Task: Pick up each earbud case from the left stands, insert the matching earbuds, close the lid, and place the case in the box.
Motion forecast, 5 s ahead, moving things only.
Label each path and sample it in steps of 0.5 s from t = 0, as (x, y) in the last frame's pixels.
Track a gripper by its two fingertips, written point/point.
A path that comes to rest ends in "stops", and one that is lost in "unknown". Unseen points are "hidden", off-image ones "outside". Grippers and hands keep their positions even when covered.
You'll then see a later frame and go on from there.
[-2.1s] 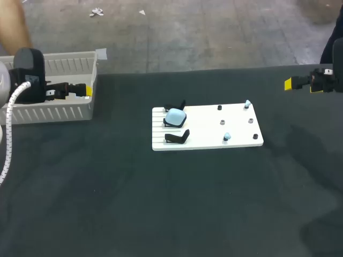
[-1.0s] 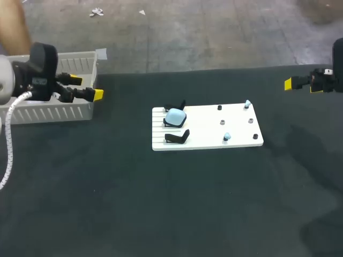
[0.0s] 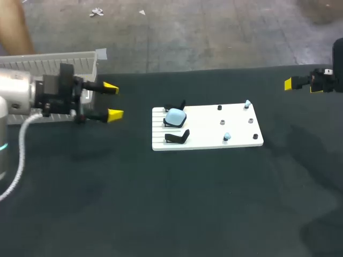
robot's left gripper: (118, 91)/(122, 113) (141, 96)/(145, 117) (146, 98)/(148, 120) (158, 102)/(160, 124) (163, 105)/(165, 127) (168, 108)/(170, 124) (171, 111)/(173, 125) (173, 113)/(175, 125) (175, 114)/(176, 125) (177, 115)/(177, 124) (178, 118)/(178, 123)

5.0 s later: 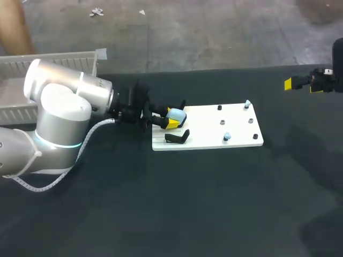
light blue earbud case: (176, 116) (175, 110) (174, 104) (181, 97) (193, 91) (200, 88) (196, 88) (191, 89) (185, 88) (183, 84) (182, 84)
robot's left gripper: (178, 118)/(178, 123) (176, 114)/(177, 119) (173, 105)/(173, 111) (181, 100)/(182, 105) (195, 93)/(195, 99) (202, 88)/(203, 95) (204, 92)/(205, 98) (201, 93)/(201, 99) (188, 90)/(189, 96) (188, 85)/(188, 92) (188, 86)/(188, 92)
robot's right gripper: (287, 87)/(311, 89) (287, 87)/(311, 89) (287, 87)/(311, 89) (264, 93)/(288, 92) (233, 102)/(256, 98) (214, 100)/(236, 96) (210, 96)/(231, 92) (212, 92)/(232, 88) (230, 94)/(253, 91) (247, 103)/(273, 99) (250, 108)/(277, 104)

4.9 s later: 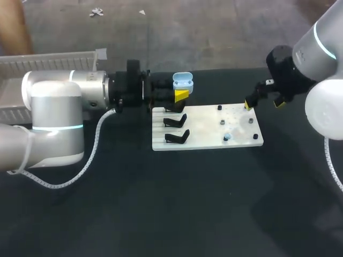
light blue earbud case: (183, 84) (180, 82) (179, 80) stops
robot's right gripper: (249, 109)/(276, 104) (254, 109)/(282, 103) (255, 105)/(283, 98) (255, 105)/(283, 98) (254, 107)/(282, 100) (246, 110)/(273, 99) (240, 112)/(264, 98) (237, 112)/(260, 100) (241, 111)/(257, 103) (243, 109)/(255, 103) (243, 108)/(254, 103)

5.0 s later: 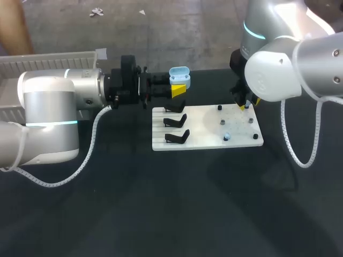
light blue earbud: (248, 103) (248, 103) hidden (250, 99) (250, 87) (249, 74) (243, 71) (240, 73) (239, 74) (226, 72) (208, 67)
robot's right gripper: (243, 108)/(254, 103) (244, 108)/(253, 104) (247, 107)/(252, 105) (248, 101)/(253, 99) (245, 81)/(250, 79) (247, 72)/(252, 70) (239, 75)/(246, 74) (237, 75)/(243, 77) (239, 77)/(245, 80) (222, 71)/(228, 74) (205, 69)/(211, 71)

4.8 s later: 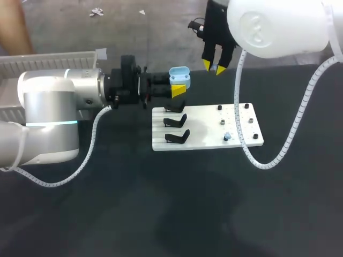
light blue earbud: (215, 67) (197, 66) (191, 68) (186, 70) (181, 71) (182, 72) (183, 73) (183, 75) (184, 76) (184, 78) hidden
robot's right gripper: (211, 69)/(217, 72) (195, 68)/(201, 70) (185, 69)/(191, 71) (180, 70)/(186, 72) (179, 72)/(185, 74) (180, 73)/(186, 75) (181, 74)/(187, 76) (182, 76)/(187, 78) (181, 77)/(187, 79) (170, 70)/(200, 77) (191, 85)/(226, 97)

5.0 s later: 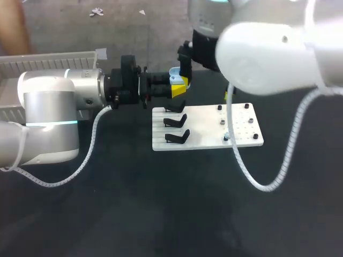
robot's right gripper: (191, 85)/(226, 97) (204, 104)/(238, 117) (206, 109)/(240, 121) (211, 122)/(242, 136) (215, 131)/(242, 144) (218, 134)/(237, 143) (222, 136)/(236, 143) (223, 137)/(234, 142) (223, 138)/(231, 141) (226, 138)/(231, 140) (226, 135)/(231, 137)

